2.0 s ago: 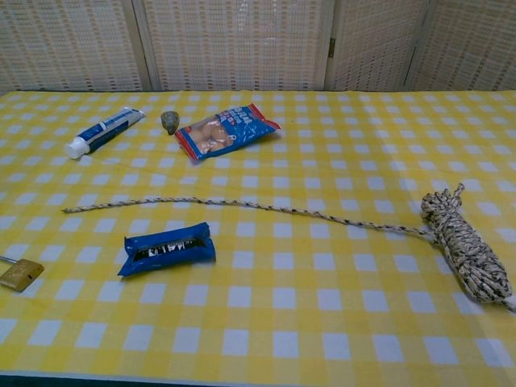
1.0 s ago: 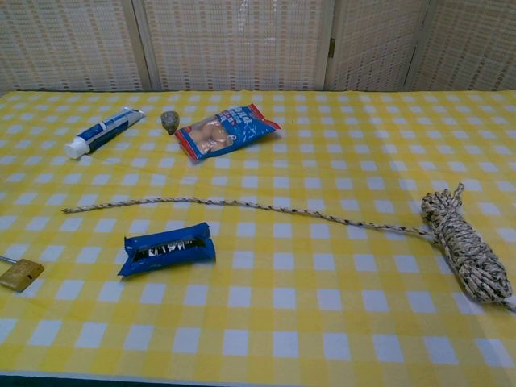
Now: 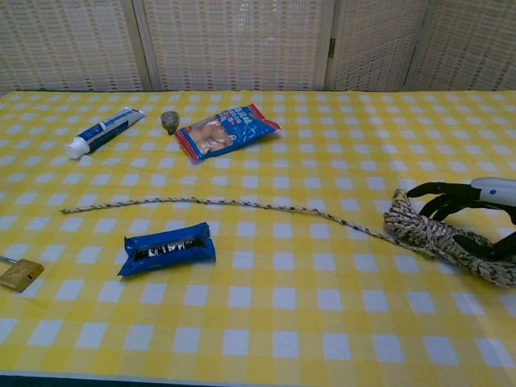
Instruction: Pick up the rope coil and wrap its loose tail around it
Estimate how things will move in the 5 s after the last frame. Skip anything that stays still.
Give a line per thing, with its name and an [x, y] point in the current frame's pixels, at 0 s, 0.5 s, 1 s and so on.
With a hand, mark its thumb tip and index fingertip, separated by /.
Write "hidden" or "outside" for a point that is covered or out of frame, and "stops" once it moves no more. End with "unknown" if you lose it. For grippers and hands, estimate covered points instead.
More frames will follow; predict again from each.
speckled rope coil: [448, 243] [435, 244] [435, 244] [435, 244] [435, 244] [435, 243] [436, 227] [439, 178] [432, 157] [427, 155] [426, 155]
left robot hand: outside outside outside outside outside outside outside outside [64, 199]/[80, 170] [89, 210]/[101, 189] [89, 213]/[95, 199]
right robot hand: [454, 237]/[407, 194] [441, 236]/[393, 179] [475, 252]/[420, 184] [468, 262]/[424, 214] [457, 264]/[419, 226] [452, 258]/[425, 229] [448, 241]/[431, 214] [449, 192]/[434, 163] [438, 169]/[426, 142] [434, 167]/[422, 139] [432, 167]/[420, 139]

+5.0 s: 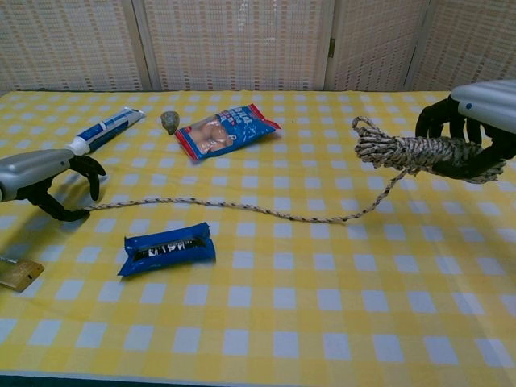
speckled rope coil: [426, 155] [428, 156] [427, 159] [433, 154] [401, 152] [303, 181] [252, 180] [239, 148] [281, 59] [334, 11] [357, 5]
left robot hand: [89, 213]/[95, 199] [89, 212]/[94, 203] [92, 210]/[92, 204] [92, 203]/[94, 200] [95, 140]/[99, 137] [148, 49]/[153, 46] [213, 2]/[218, 1] [210, 15]/[216, 12] [136, 55]/[143, 51] [83, 106]/[88, 102] [80, 122]/[85, 119]
right robot hand: [432, 167]/[420, 139] [435, 168]/[422, 140] [433, 172]/[421, 144] [438, 166]/[427, 138] [409, 166]/[397, 134] [318, 199]/[302, 164] [264, 196]/[256, 164] [248, 167]/[248, 134] [280, 80]/[292, 49] [326, 19]/[344, 0] [352, 11]/[370, 0]

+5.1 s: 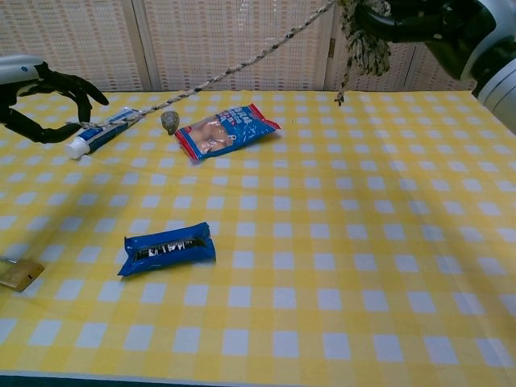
speckled rope coil: [361, 4] [384, 2] [371, 27] [299, 94] [252, 161] [239, 162] [247, 120] [288, 58] [326, 22] [340, 13] [347, 27]
left robot hand: [80, 126]/[85, 123] [89, 134]/[93, 130] [103, 122]/[107, 120] [141, 81]/[145, 79] [200, 45]/[205, 44] [246, 47]/[251, 45] [265, 62]/[271, 61] [200, 71]/[206, 70] [136, 82]/[141, 78] [120, 98]/[132, 95] [84, 131]/[111, 91]
right robot hand: [357, 10]/[375, 0] [381, 2]/[395, 0] [368, 33]/[382, 0] [312, 121]/[308, 68] [267, 184]/[256, 139] [248, 185]/[245, 144] [245, 142]/[254, 106] [284, 71]/[302, 44] [323, 20]/[341, 6] [336, 9]/[353, 0] [348, 41]/[361, 9]

